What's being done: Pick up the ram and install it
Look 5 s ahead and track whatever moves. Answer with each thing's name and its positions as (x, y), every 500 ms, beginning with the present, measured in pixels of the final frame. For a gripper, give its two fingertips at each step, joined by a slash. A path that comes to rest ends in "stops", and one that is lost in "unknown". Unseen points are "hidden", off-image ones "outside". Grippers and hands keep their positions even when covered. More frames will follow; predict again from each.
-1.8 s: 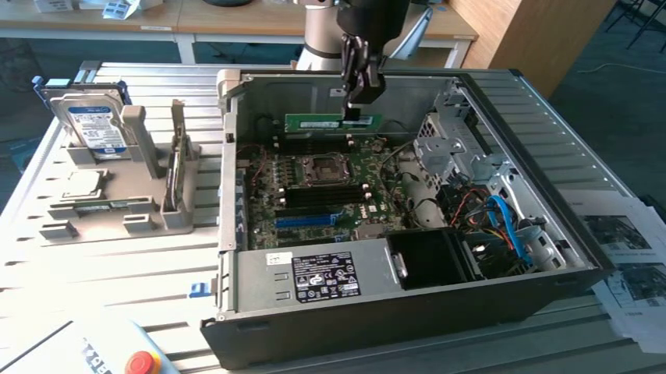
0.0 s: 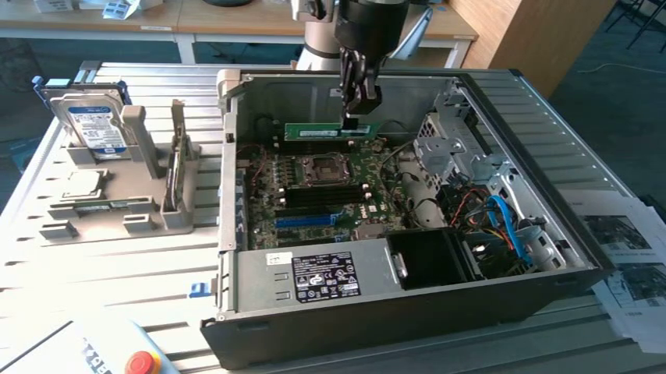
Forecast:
gripper: (347, 126)/(347, 127) (346, 128)/(347, 129) (346, 130)/(346, 131) (345, 134)/(346, 135) (345, 137)/(345, 138) stops

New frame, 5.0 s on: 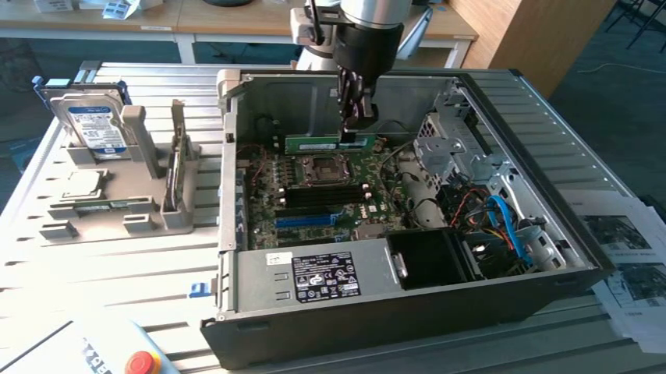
green RAM stick: (330, 143) (330, 145) (330, 147) (330, 149) (330, 152) (329, 156) (328, 160) (328, 164) (327, 166) stops
gripper: (345, 140)/(345, 141) (345, 142)/(346, 143) (346, 145)/(347, 146) (347, 146)/(347, 147) (346, 147)/(347, 148) (346, 151)/(346, 152) (345, 156)/(345, 157) (345, 159)/(345, 160) stops

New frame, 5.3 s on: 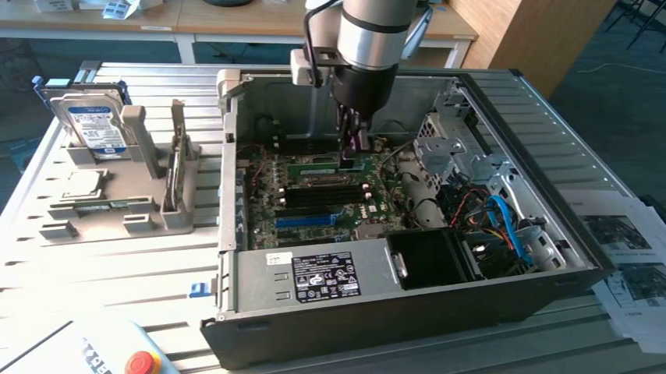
green RAM stick: (327, 170) (327, 173) (326, 175) (326, 177) (326, 179) (326, 179) (327, 179) (327, 181) (326, 183) stops
gripper: (344, 165)/(344, 166) (343, 168)/(344, 169) (343, 171)/(343, 172) (342, 173)/(343, 174) (342, 175)/(342, 176) (342, 175)/(342, 176) (343, 175)/(344, 176) (343, 176)/(344, 177) (343, 178)/(343, 179) stops

